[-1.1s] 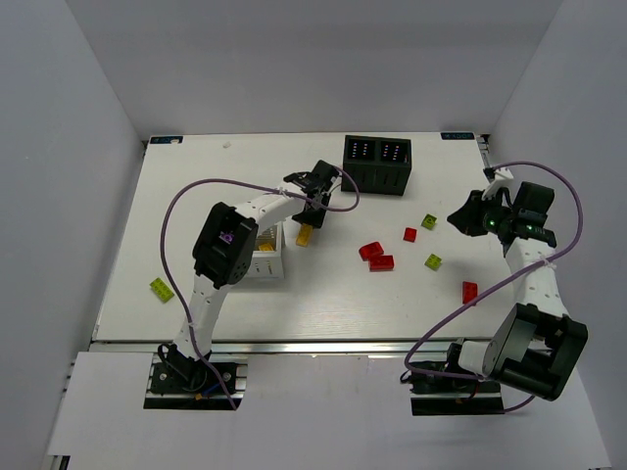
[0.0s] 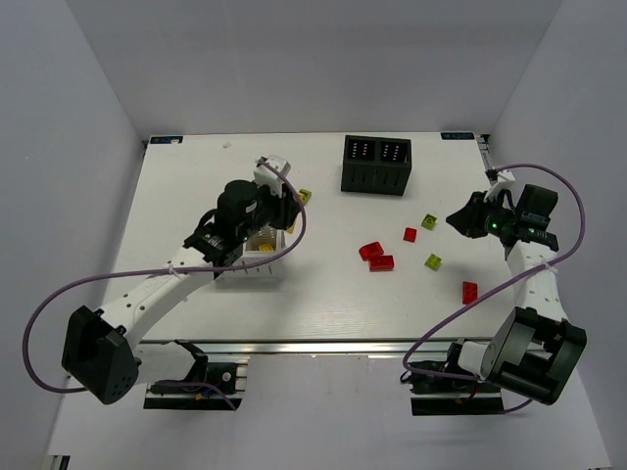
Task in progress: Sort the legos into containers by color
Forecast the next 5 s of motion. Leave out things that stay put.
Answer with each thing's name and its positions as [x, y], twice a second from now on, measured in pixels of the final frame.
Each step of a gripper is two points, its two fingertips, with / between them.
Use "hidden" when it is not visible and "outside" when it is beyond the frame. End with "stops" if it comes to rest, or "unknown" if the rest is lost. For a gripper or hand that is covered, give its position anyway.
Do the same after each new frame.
yellow lego brick: [291, 223] [267, 229] [259, 241] stops
red rectangular lego brick: [381, 262] [381, 262] [381, 262] [381, 262] [381, 262] [380, 262] [378, 228] [370, 168] [364, 144] [360, 147] [362, 159]
robot's left gripper: [290, 199]/[301, 203] [265, 205]/[276, 208] [254, 213]/[279, 218] [217, 211]/[234, 210] [173, 251]/[203, 241] [162, 257]/[193, 243] [173, 255]/[203, 243] [217, 220]/[245, 215] [224, 223]/[253, 219] [230, 229]/[260, 227] [271, 227]/[296, 229]
robot's right gripper: [448, 218]/[450, 217] [448, 217]/[450, 217] [434, 224]/[450, 218] [394, 258]/[402, 237] [392, 269]/[391, 244] [385, 271]/[383, 258] [391, 259]/[390, 249] [370, 176]/[375, 165] [367, 145]/[373, 136] [363, 150]/[370, 142] [356, 151]/[367, 138]

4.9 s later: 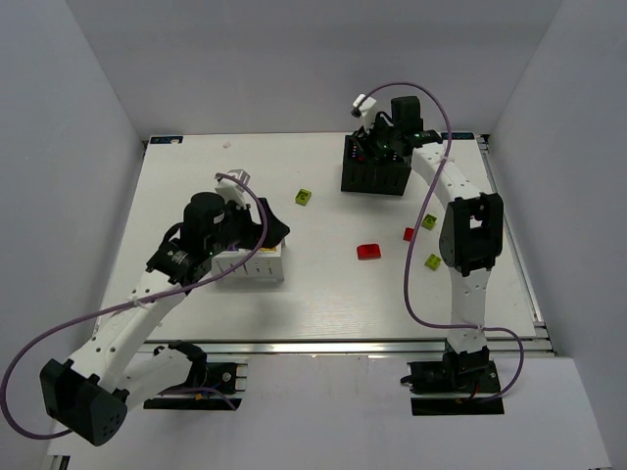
red rounded lego brick: [368, 252] [368, 252] [368, 252] [369, 251] [370, 232] [372, 142] [375, 140] hidden hidden hidden hidden
robot's left gripper: [262, 227]/[288, 229] [327, 232]/[333, 234] [356, 237]/[373, 257] [366, 237]/[375, 256] [369, 231]/[374, 240] [366, 135]/[375, 140] [367, 137]/[377, 141] [359, 135]/[377, 142] [350, 140]/[351, 140] [230, 199]/[265, 197] [178, 242]/[212, 230]
robot's right gripper: [356, 153]/[367, 140] [378, 152]/[379, 152] [412, 204]/[417, 181] [428, 211]/[434, 189] [434, 214]/[440, 195] [442, 202]/[442, 202] [443, 203]/[443, 203] [439, 206]/[447, 198] [424, 217]/[427, 216] [396, 235]/[421, 235] [402, 231]/[420, 234]

